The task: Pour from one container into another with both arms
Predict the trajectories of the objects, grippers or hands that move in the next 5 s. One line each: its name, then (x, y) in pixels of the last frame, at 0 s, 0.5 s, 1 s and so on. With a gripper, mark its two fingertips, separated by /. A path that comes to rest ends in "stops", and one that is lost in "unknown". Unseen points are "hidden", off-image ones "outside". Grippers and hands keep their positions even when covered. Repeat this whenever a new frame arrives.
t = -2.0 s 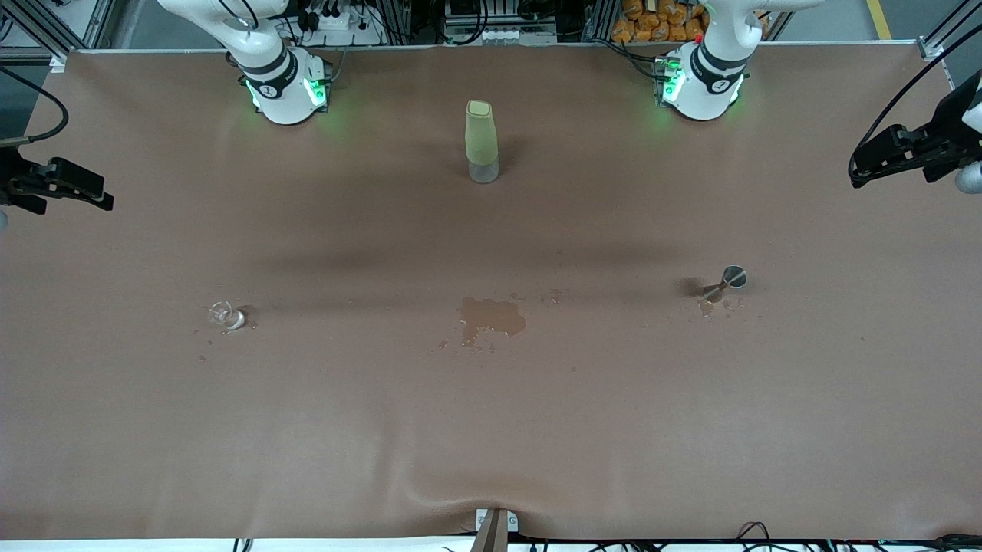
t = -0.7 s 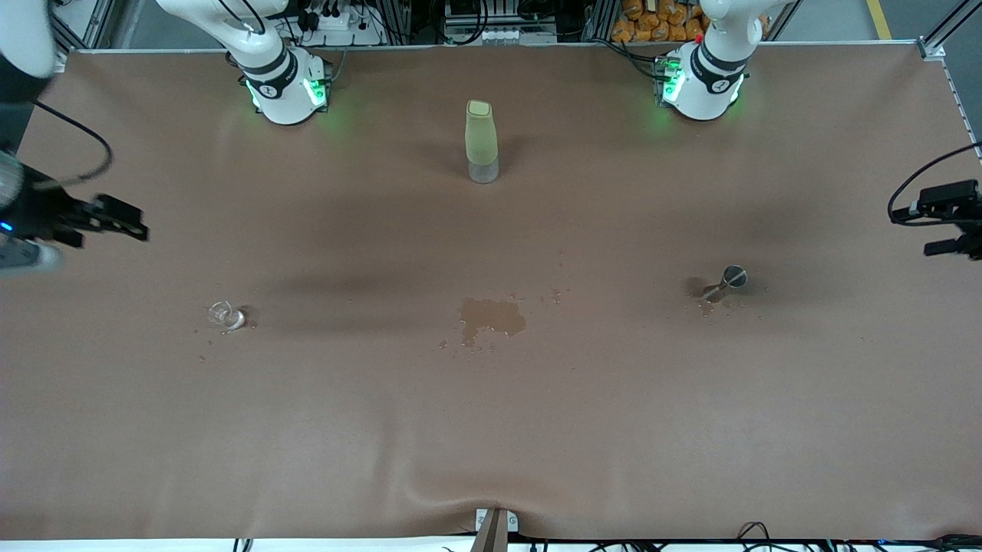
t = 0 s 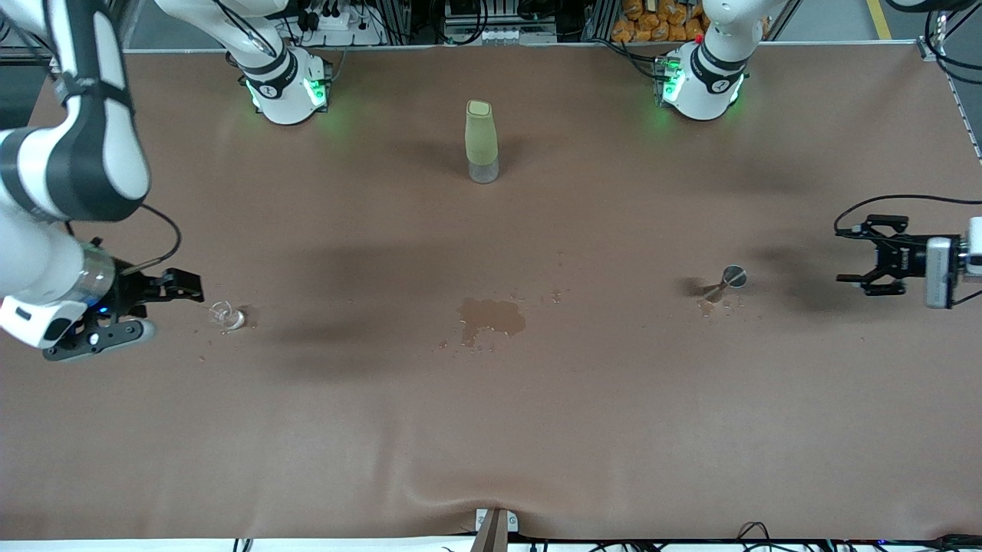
metal jigger: (724, 285) (724, 285) (724, 285) (724, 285) (724, 285) (724, 285) (724, 285) (724, 285) (703, 295) (618, 316) (567, 321)
robot's left gripper: (837, 235)/(838, 276) (793, 243)/(788, 284) (767, 258)/(766, 293) (741, 270)/(741, 301) (734, 270)/(735, 300) (726, 272)/(726, 300) (720, 274)/(720, 298) (715, 283)/(715, 292) (698, 290)/(697, 298) (606, 314)/(605, 323) (538, 326)/(538, 335)
robot's right gripper: (146, 312)/(199, 297) (118, 321)/(156, 293) (128, 325)/(144, 285) (145, 322)/(157, 280) (170, 329)/(178, 289) (195, 332)/(207, 295) (200, 334)/(217, 298) (217, 338)/(233, 301) (233, 346)/(247, 309) (244, 343)/(256, 306) (245, 342)/(257, 305)

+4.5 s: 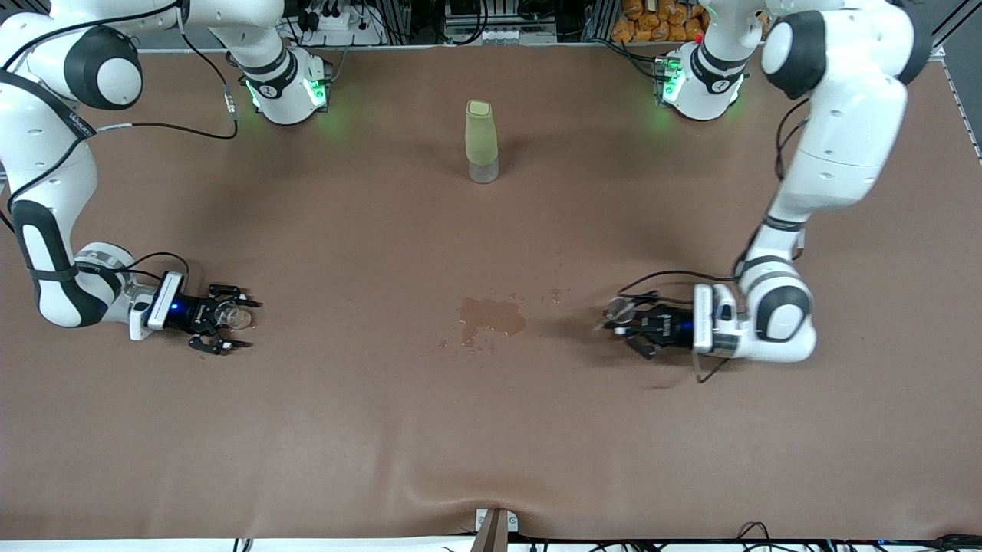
small clear glass: (236, 317) (236, 316) (236, 315) (233, 315) (270, 320) (335, 326) (400, 332) (420, 323) (437, 312) (452, 291) (459, 276)
metal jigger: (617, 316) (566, 321) (515, 327) (500, 329) (491, 329) (482, 329) (472, 328) stops
robot's left gripper: (604, 314)/(604, 324) (538, 326)/(537, 336) (504, 327)/(504, 337) (491, 329)/(491, 339) (484, 331)/(484, 341) (473, 331)/(474, 340) (465, 331)/(466, 340) (461, 328)/(462, 338) stops
robot's right gripper: (244, 343)/(256, 306) (245, 342)/(257, 305) (257, 327)/(261, 312) (261, 322)/(262, 316) (276, 331)/(277, 324) (357, 331)/(356, 324) (432, 333)/(431, 325) (456, 325)/(456, 318) (468, 311)/(469, 304) (485, 287)/(487, 279) (490, 269)/(491, 262)

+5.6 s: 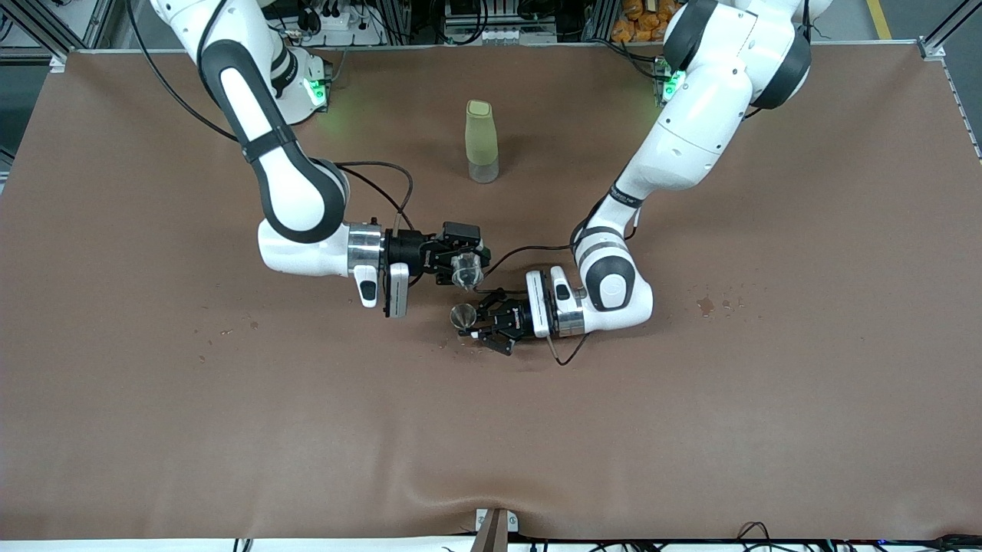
small clear glass: (466, 268) (466, 270) (465, 272) (465, 275) (463, 276) (463, 278) (463, 280) (462, 283) (446, 296) (418, 314) (357, 330)
metal jigger: (465, 324) (468, 324) (470, 324) (473, 324) (472, 323) (471, 322) (474, 324) (483, 331) (519, 335) (570, 337) (643, 328)
robot's left gripper: (457, 324)/(457, 333) (462, 326)/(463, 336) (468, 326)/(469, 335) (465, 324)/(466, 333) (465, 324)/(466, 333) (462, 321)/(463, 331) (463, 322)/(464, 331) (475, 330)/(476, 340) (494, 335)/(495, 345) (561, 337)/(562, 347) (634, 324)/(634, 334)
robot's right gripper: (498, 260)/(500, 254) (503, 255)/(505, 251) (501, 261)/(503, 257) (500, 265)/(501, 261) (499, 266)/(501, 264) (500, 268)/(502, 266) (501, 268)/(502, 268) (503, 269)/(504, 270) (486, 293)/(487, 291) (454, 309)/(455, 306) (388, 325)/(389, 320)

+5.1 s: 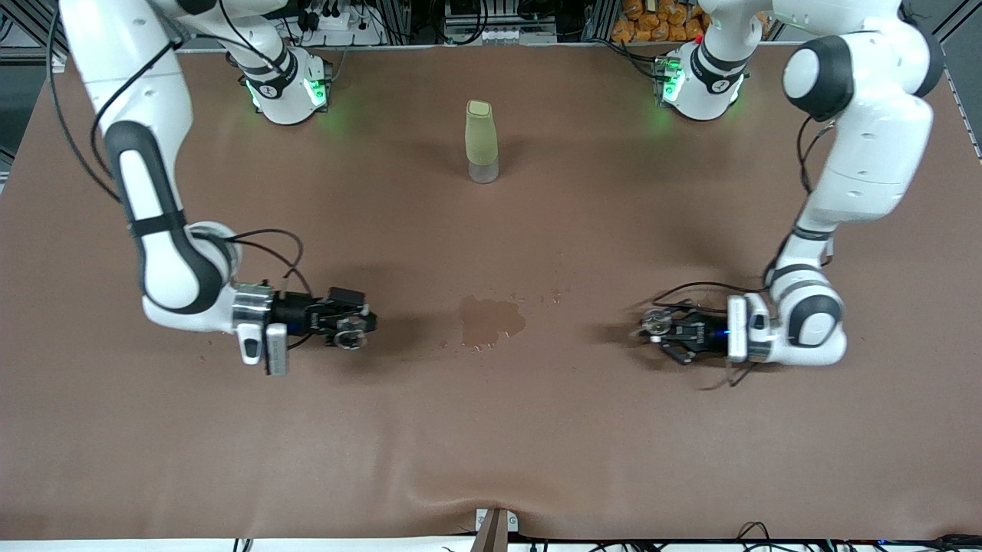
small clear glass: (351, 331) (293, 335) (250, 340) (231, 347) (222, 347) (213, 348) (206, 347) stops
metal jigger: (651, 327) (703, 310) (721, 300) stops
robot's left gripper: (642, 323)/(642, 332) (699, 303)/(698, 312) (714, 293)/(713, 302) (716, 289)/(715, 304) (733, 278)/(729, 318) (790, 284)/(790, 324) (797, 302)/(801, 338) (788, 303)/(806, 332) (758, 289)/(811, 310) (829, 254)/(893, 272) (832, 203)/(898, 205)
robot's right gripper: (381, 325)/(382, 320) (320, 332)/(320, 325) (278, 341)/(279, 334) (254, 350)/(255, 343) (241, 358)/(242, 352) (234, 360)/(238, 347) (218, 374)/(229, 334) (191, 372)/(202, 330) (171, 367)/(181, 319) (169, 351)/(188, 301) (131, 298)/(169, 260)

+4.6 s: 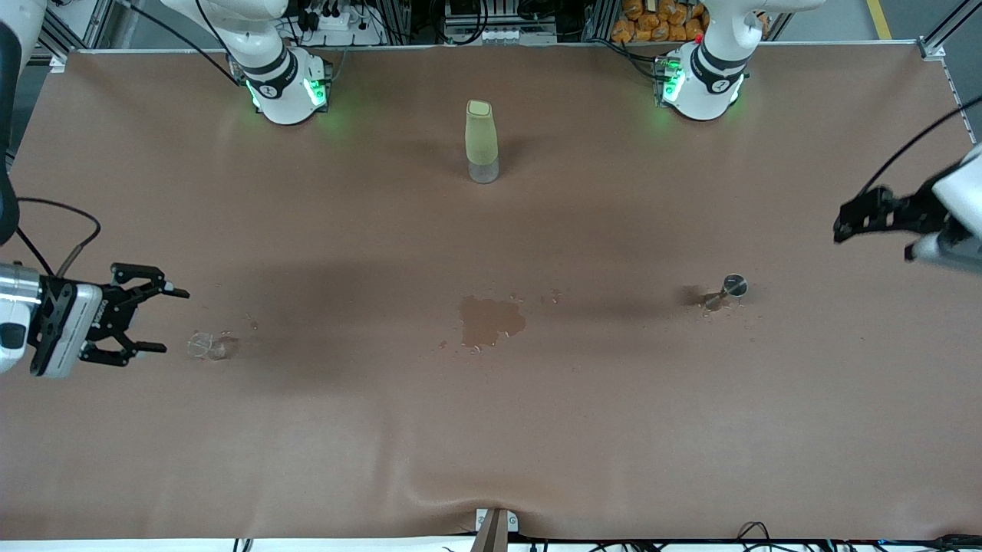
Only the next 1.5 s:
robot's left gripper: (836, 240)/(900, 255) (836, 202)/(901, 204) (851, 179)/(918, 178) (836, 167)/(903, 163)
robot's right gripper: (165, 345)/(187, 296) (124, 290)/(165, 255) (68, 240)/(128, 230) (66, 205)/(125, 205)

